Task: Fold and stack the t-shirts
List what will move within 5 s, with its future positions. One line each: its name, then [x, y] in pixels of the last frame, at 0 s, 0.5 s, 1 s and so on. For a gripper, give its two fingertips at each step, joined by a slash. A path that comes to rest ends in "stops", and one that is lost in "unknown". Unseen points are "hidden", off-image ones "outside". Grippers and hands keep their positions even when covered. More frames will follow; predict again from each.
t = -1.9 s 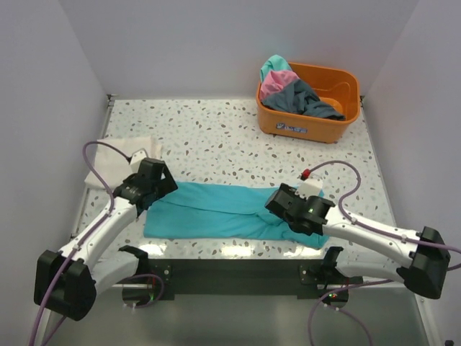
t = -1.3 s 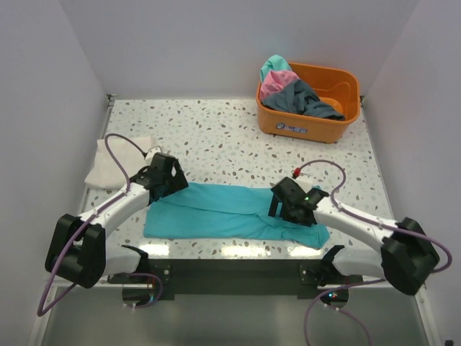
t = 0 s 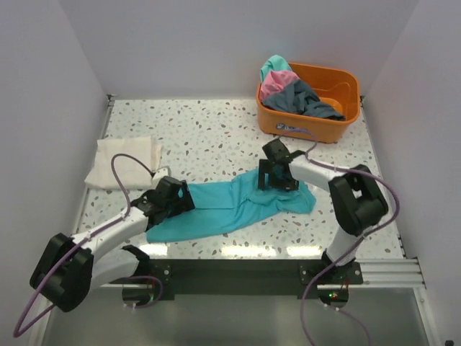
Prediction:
teal t-shirt: [232, 205] [213, 191] [219, 189] [224, 189] [224, 189] [224, 189] [225, 180] [225, 173] [225, 174] [225, 174] [225, 179]
robot's left gripper: [170, 211]/[192, 204] [182, 222]/[202, 212] [208, 241]/[228, 232] [211, 253]/[235, 250] [203, 229]/[228, 226] [168, 236]/[192, 228] [175, 232]/[199, 225] [173, 229]/[196, 221] [183, 230]/[197, 226] [195, 228]/[195, 228] [196, 234]/[196, 234]
robot's right gripper: [262, 188]/[285, 190] [208, 155]/[227, 148] [210, 135]/[229, 134] [212, 126]/[231, 127] [213, 132]/[234, 128] [220, 180]/[243, 174] [223, 169]/[245, 166] [225, 166]/[245, 159] [236, 183]/[259, 178] [243, 229]/[264, 228] [244, 242]/[248, 242]

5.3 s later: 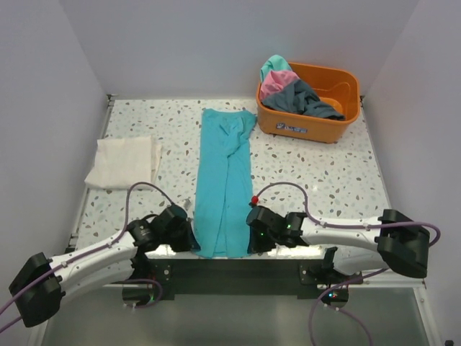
teal t-shirt: [225, 183] [226, 182] [227, 166] [227, 160] [227, 159] [227, 159] [227, 159] [227, 159] [227, 159] [227, 159] [227, 179]
robot's left gripper: [199, 248]/[199, 248] [207, 239]/[207, 239] [210, 197]/[210, 197] [206, 167]/[206, 167] [203, 162]/[210, 161] [186, 160]/[209, 156] [168, 196]/[191, 190] [174, 200]/[196, 195] [191, 197]/[203, 195] [199, 198]/[199, 198] [199, 215]/[199, 215]
robot's right gripper: [249, 251]/[249, 251] [249, 241]/[249, 241] [248, 196]/[248, 196] [250, 172]/[251, 172] [248, 165]/[251, 166] [237, 169]/[260, 169] [215, 178]/[237, 175] [225, 157]/[248, 156] [250, 200]/[271, 203] [248, 202]/[252, 202] [252, 215]/[253, 215]

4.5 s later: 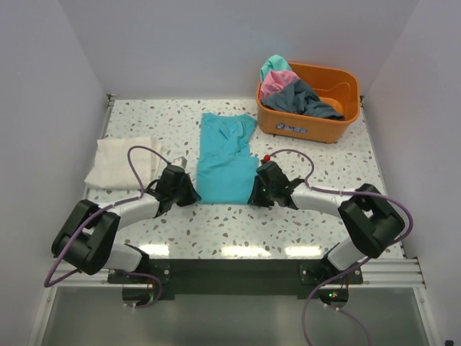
teal t-shirt: [227, 159] [227, 181] [226, 175] [222, 167] [223, 164] [225, 164] [225, 164] [220, 163] [193, 162] [164, 159] [142, 147]
robot's left gripper: [200, 198]/[200, 198] [199, 216]/[199, 216] [196, 195]/[196, 195] [190, 160]/[190, 160] [199, 139]/[199, 139] [198, 139]/[217, 133] [192, 149]/[213, 147] [204, 157]/[214, 157] [193, 158]/[194, 158] [151, 146]/[152, 146] [137, 132]/[137, 132]
robot's right gripper: [248, 202]/[251, 202] [253, 216]/[253, 216] [248, 194]/[248, 194] [247, 163]/[247, 163] [255, 152]/[255, 152] [251, 142]/[261, 147] [250, 155]/[268, 161] [274, 171]/[295, 174] [287, 185]/[311, 189] [286, 191]/[310, 193] [286, 191]/[310, 193]

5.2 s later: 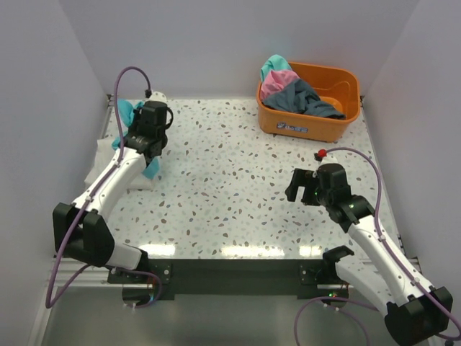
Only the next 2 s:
teal t-shirt: [137, 143] [134, 158] [129, 162] stops
robot's left gripper: [132, 129]/[132, 129] [118, 144]/[119, 144] [95, 151]/[118, 153] [86, 131]/[112, 123] [187, 164]/[212, 164]

